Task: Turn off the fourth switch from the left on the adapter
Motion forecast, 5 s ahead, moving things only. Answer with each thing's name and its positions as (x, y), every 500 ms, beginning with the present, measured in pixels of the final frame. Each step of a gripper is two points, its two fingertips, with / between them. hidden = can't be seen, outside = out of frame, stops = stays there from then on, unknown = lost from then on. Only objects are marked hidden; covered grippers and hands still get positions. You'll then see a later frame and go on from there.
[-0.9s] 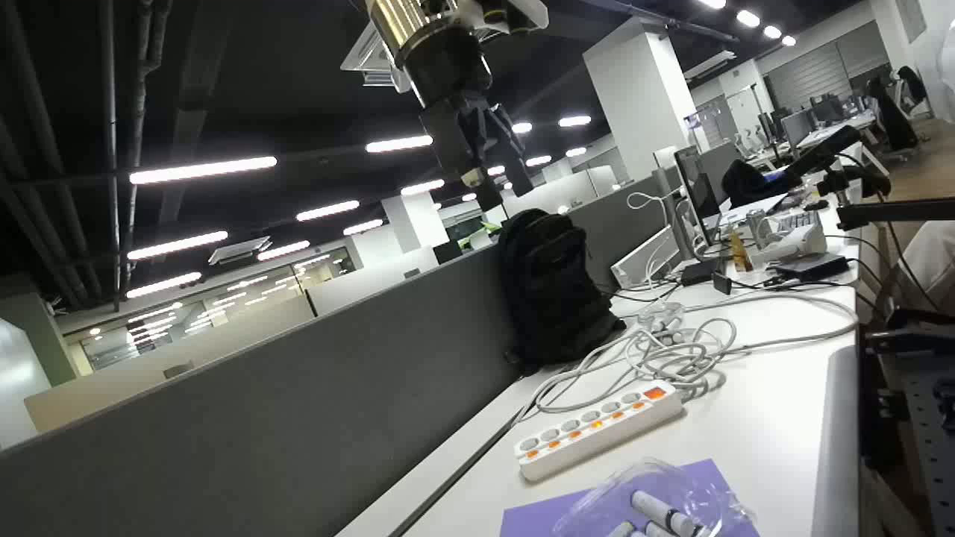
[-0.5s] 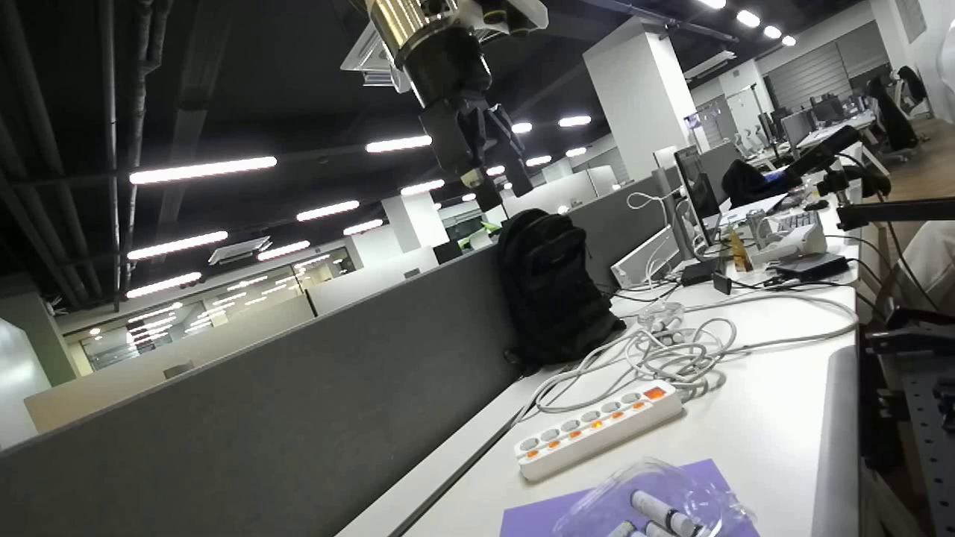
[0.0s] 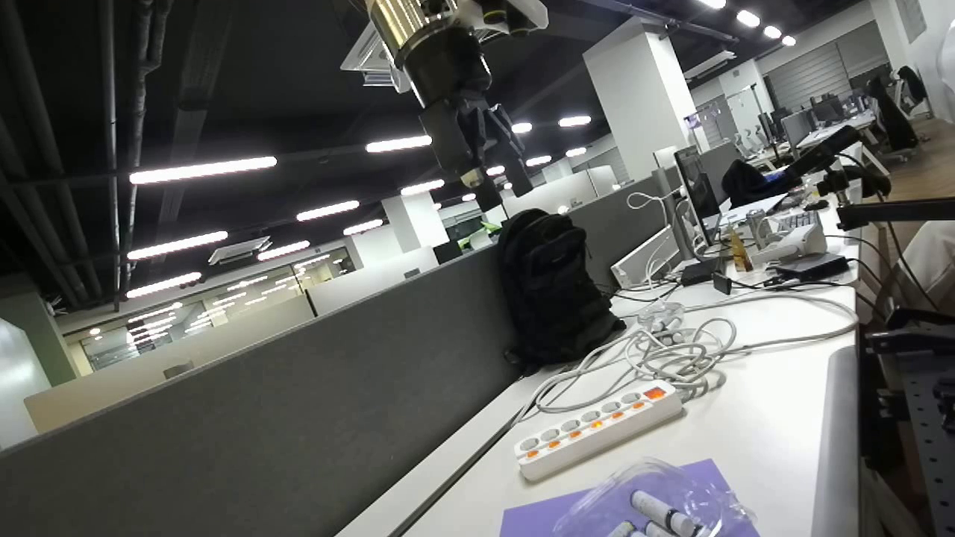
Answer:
gripper: (521, 195)/(493, 207) (510, 204)/(478, 225) (530, 248)/(497, 276) (557, 303)/(519, 327) (564, 312)/(527, 336) (579, 325)/(549, 345) (585, 355)/(573, 362) (589, 387)/(588, 387) (595, 404)/(595, 404) (599, 417)/(598, 417) (599, 422)/(599, 422)

